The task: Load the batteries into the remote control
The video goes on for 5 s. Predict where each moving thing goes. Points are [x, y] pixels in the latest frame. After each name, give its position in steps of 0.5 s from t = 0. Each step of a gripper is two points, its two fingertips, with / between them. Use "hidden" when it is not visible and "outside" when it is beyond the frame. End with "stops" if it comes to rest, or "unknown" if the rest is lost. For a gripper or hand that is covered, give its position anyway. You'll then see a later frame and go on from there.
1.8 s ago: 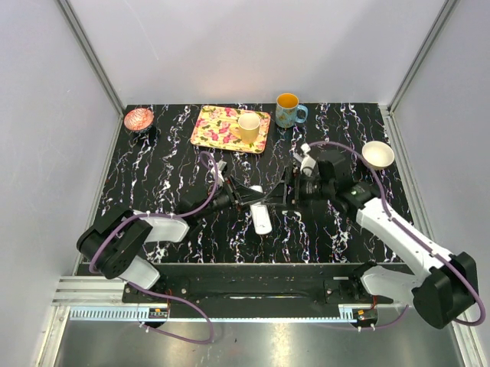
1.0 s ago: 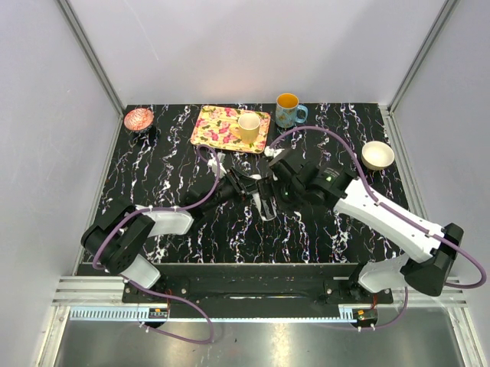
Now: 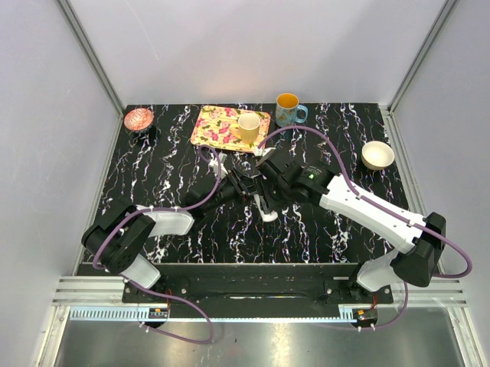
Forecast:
right gripper: [265, 213]/[273, 211] [264, 213]/[272, 211] [263, 213]/[272, 211] [265, 214]/[272, 212] [266, 214]/[273, 212] [262, 214]/[271, 211] [266, 213]/[272, 210] [266, 213]/[273, 210] [266, 213]/[273, 211] [266, 210]/[273, 209] [266, 203]/[275, 206]

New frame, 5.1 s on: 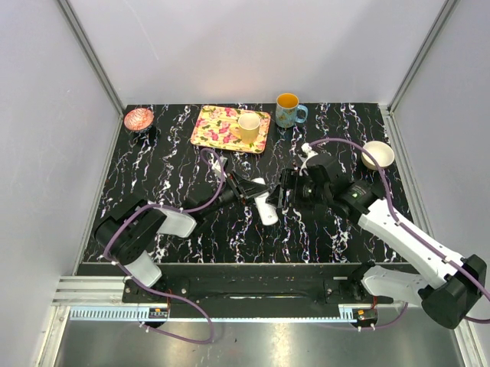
right gripper: [266, 201]/[276, 205] [260, 199]/[267, 203] [257, 200]/[264, 203] [256, 202]/[263, 204] [255, 199]/[262, 201] [256, 199]/[262, 201] [260, 200]/[266, 203] [265, 202]/[270, 205] [271, 190]/[278, 197] [278, 187]/[285, 194] [292, 189]/[298, 195]

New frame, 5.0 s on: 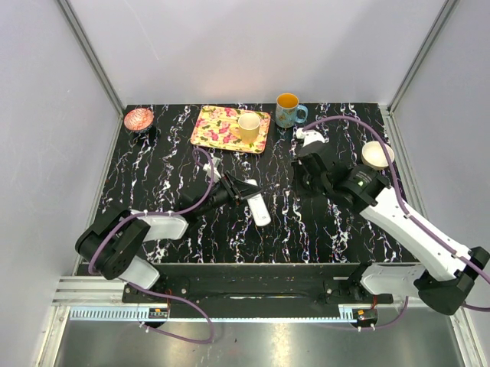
right gripper: [293, 189]/[299, 195] [270, 206]/[280, 203] [255, 214]/[264, 212] [256, 215]/[265, 213] [257, 217]/[266, 214] [255, 219]/[266, 216] stops

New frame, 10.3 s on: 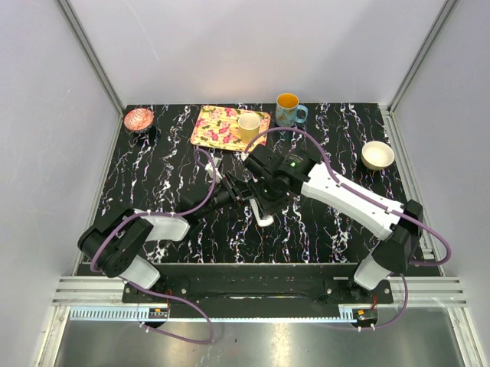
right gripper: [261, 219]/[270, 215] [262, 217]/[271, 213] [263, 218]/[272, 214] [263, 218]/[272, 214] [260, 216]/[270, 212] [260, 212]/[269, 211] [263, 207]/[272, 214] [252, 210]/[259, 213] [249, 213]/[256, 215] [249, 217]/[255, 219] [249, 220]/[255, 222]

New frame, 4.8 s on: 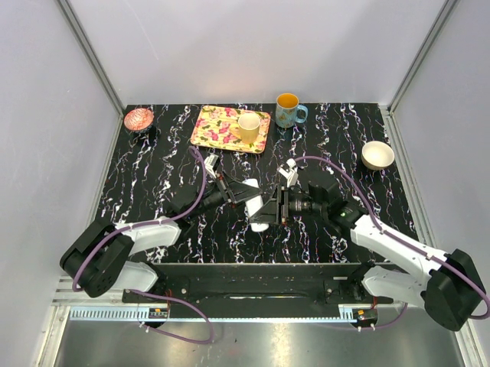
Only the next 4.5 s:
white remote control: [256, 205] [256, 205] [255, 204] [255, 202] [262, 208] [263, 203] [265, 197] [265, 197] [265, 198] [261, 200]
left gripper: [262, 190]/[257, 196] [262, 190]/[257, 195] [261, 188]/[256, 194] [260, 187]/[256, 192] [259, 181]/[253, 187] [232, 185]/[227, 194] [204, 189]/[199, 202] [191, 194]/[188, 206] stops
right gripper: [249, 220]/[255, 222] [250, 220]/[256, 222] [252, 218]/[258, 220] [253, 217]/[259, 219] [260, 222]/[266, 224] [261, 212]/[269, 214] [262, 202]/[271, 204] [259, 200]/[269, 201] [258, 203]/[268, 204] [247, 209]/[257, 208]

